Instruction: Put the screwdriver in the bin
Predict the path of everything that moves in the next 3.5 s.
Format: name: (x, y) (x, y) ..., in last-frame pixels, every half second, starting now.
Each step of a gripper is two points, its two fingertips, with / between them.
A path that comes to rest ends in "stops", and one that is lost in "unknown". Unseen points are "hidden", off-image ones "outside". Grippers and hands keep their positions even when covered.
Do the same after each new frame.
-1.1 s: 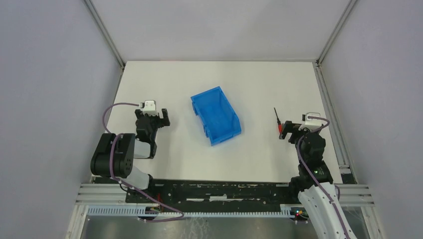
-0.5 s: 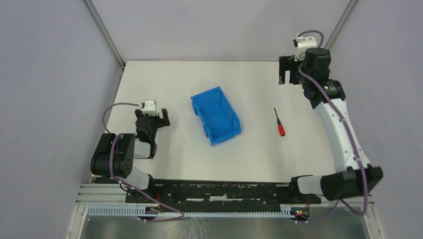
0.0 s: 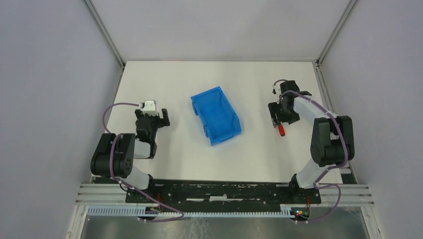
red-handled screwdriver: (279, 122) (280, 122) (284, 97) (221, 98) (216, 118) (218, 123) stops
right gripper: (274, 126)/(293, 122) (280, 125)/(284, 124) (283, 100)/(288, 99) (223, 104)/(228, 102) (217, 122)/(222, 119) (225, 116)/(238, 112) (249, 115)/(275, 111) (269, 144)/(296, 142)

